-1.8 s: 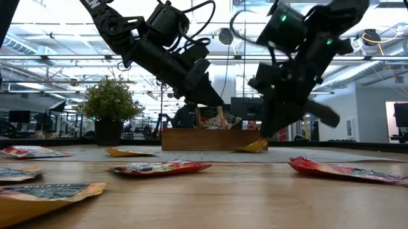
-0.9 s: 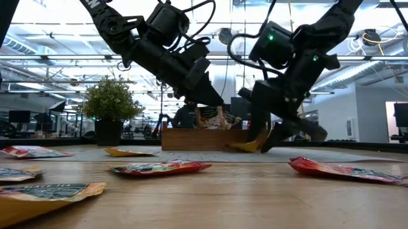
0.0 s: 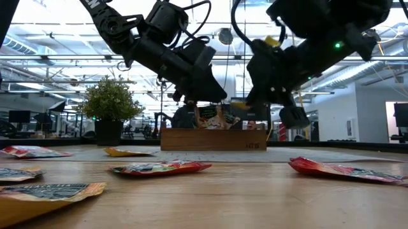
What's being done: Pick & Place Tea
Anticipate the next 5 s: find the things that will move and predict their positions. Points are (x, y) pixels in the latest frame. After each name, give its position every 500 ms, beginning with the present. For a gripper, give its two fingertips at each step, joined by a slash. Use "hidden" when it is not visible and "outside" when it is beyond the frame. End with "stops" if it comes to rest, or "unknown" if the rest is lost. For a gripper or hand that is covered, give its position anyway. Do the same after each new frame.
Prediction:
yellow tea packet: (241, 105) (235, 87) (233, 84) (225, 82) (208, 84) (207, 87) (209, 87) (208, 88) (208, 87) (210, 86) (220, 89)
robot's left gripper: (223, 99)/(228, 95) (225, 93)/(231, 85) (230, 90)/(234, 80) (223, 77)/(223, 77) (201, 87)/(201, 87) (200, 88)/(200, 88) (202, 85)/(202, 85) (206, 80)/(206, 80) (206, 80)/(206, 80) (207, 79)/(207, 79) (209, 68)/(209, 67)
robot's right gripper: (246, 105)/(246, 105) (245, 85)/(245, 85) (243, 84)/(243, 84) (236, 103)/(236, 102) (223, 85)/(224, 85) (208, 77)/(210, 80) (205, 66)/(205, 66) (208, 77)/(208, 77) (212, 84)/(213, 83) (207, 75)/(208, 76) (217, 82)/(217, 82)

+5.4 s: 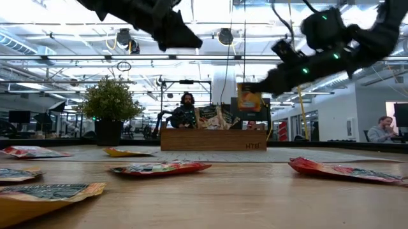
yellow tea packet: (249, 97) (235, 113) (242, 128) (242, 131) hidden hidden hidden hidden hidden hidden hidden
robot's left gripper: (203, 45)/(204, 42) (203, 43)/(204, 42) (202, 46)/(203, 45) (202, 46)/(203, 45) (202, 47)/(202, 46) (201, 48)/(202, 47) (200, 51)/(200, 50) (200, 50)/(201, 50) (200, 51)/(200, 50) stops
robot's right gripper: (251, 90)/(251, 90) (236, 108)/(236, 108) (241, 122)/(241, 122) (239, 122)/(240, 121) (236, 102)/(238, 100) (239, 122)/(239, 122) (242, 135)/(242, 135) (244, 148)/(244, 148) (241, 141)/(241, 141) (241, 135)/(241, 135) (266, 91)/(266, 91)

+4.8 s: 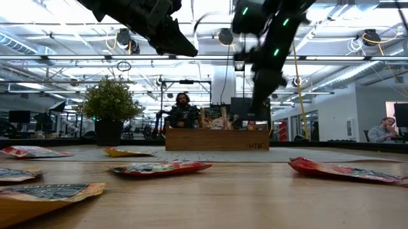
yellow tea packet: (129, 153) (129, 153) (129, 153) (129, 153) (129, 153) (132, 153) (135, 153) (137, 150) (144, 154) (145, 154) (148, 154)
robot's left gripper: (199, 54)/(199, 53) (199, 53)/(199, 52) (202, 45)/(203, 44) (132, 103)/(132, 102) (112, 136)/(114, 127) (114, 159)/(119, 150) (111, 161)/(116, 153) (108, 161)/(108, 160) (129, 109)/(129, 109) (130, 149)/(124, 156) (131, 154)/(122, 163)
robot's right gripper: (254, 109)/(254, 109) (266, 65)/(266, 65) (279, 56)/(279, 56) (282, 63)/(282, 63) (282, 63)/(282, 63) (282, 65)/(282, 65) (280, 68)/(280, 68) stops

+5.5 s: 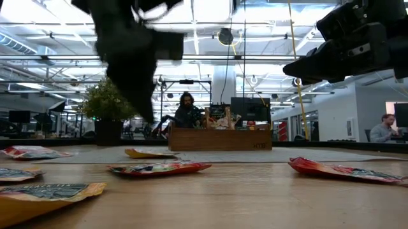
yellow tea packet: (150, 154) (150, 154) (149, 154) (146, 153) (143, 152) (141, 153) (140, 153) (142, 147) (181, 109) (220, 71) (222, 67)
robot's left gripper: (155, 128)/(153, 126) (141, 167)/(136, 173) (140, 155)/(139, 156) (142, 145)/(142, 145) (155, 113)/(155, 113) (129, 149)/(134, 151) (118, 166)/(124, 168) (129, 159)/(130, 159) (213, 73)/(213, 74) (216, 73)/(216, 73) (217, 73)/(217, 74)
robot's right gripper: (280, 71)/(280, 71) (280, 71)/(280, 71) (280, 71)/(280, 71) (280, 71)/(280, 71) (280, 71)/(280, 71) (280, 70)/(280, 70) (280, 70)/(280, 70) (280, 70)/(280, 70) (264, 74)/(263, 74) (225, 65)/(226, 74) (222, 79)/(222, 80)

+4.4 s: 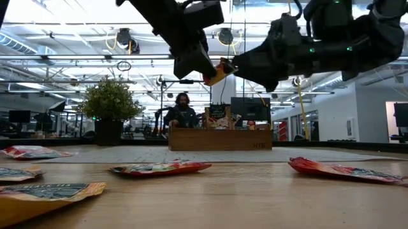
yellow tea packet: (219, 72) (222, 68) (224, 64) (242, 76) (246, 96) (248, 123) (250, 128) (251, 129) (251, 130) (251, 133) (252, 134)
robot's left gripper: (216, 73)/(216, 73) (217, 73)/(217, 73) (217, 71)/(218, 72) (215, 60)/(215, 60) (201, 42)/(201, 41) (194, 57)/(195, 56) (191, 66)/(191, 66) (191, 68)/(191, 67) (190, 68)/(191, 68) (190, 70)/(190, 70) (189, 73)/(189, 73)
robot's right gripper: (230, 64)/(230, 73) (221, 78)/(222, 83) (226, 71)/(226, 71) (247, 77)/(247, 77) (253, 99)/(253, 99) (247, 123)/(247, 123) (250, 124)/(249, 123) (247, 120)/(246, 118) (249, 107)/(249, 104) (254, 126)/(254, 126) (254, 147)/(254, 147)

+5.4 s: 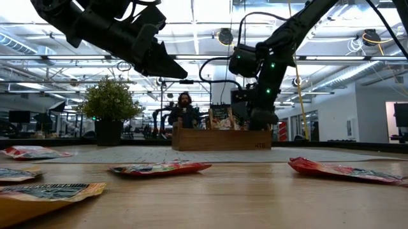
yellow tea packet: (15, 174) (15, 174) (15, 174) (15, 174) (15, 174) (15, 174) (15, 174) (17, 173) (23, 173) (31, 175) (27, 164)
yellow tea packet: (40, 200) (40, 200) (40, 200) (40, 200) (40, 200) (40, 200) (40, 200) (40, 200) (40, 200) (53, 208) (56, 211)
robot's left gripper: (189, 75)/(189, 75) (187, 79)/(187, 78) (187, 78)/(188, 77) (187, 78)/(188, 78) (187, 79)/(187, 78) (166, 103)/(166, 102) (95, 58)/(80, 34) outside outside outside outside
robot's right gripper: (249, 139)/(249, 139) (250, 141)/(250, 141) (252, 144)/(252, 144) (253, 143)/(253, 143) (251, 115)/(251, 115) (256, 90)/(256, 90) (262, 76)/(262, 76) (270, 50)/(270, 50) stops

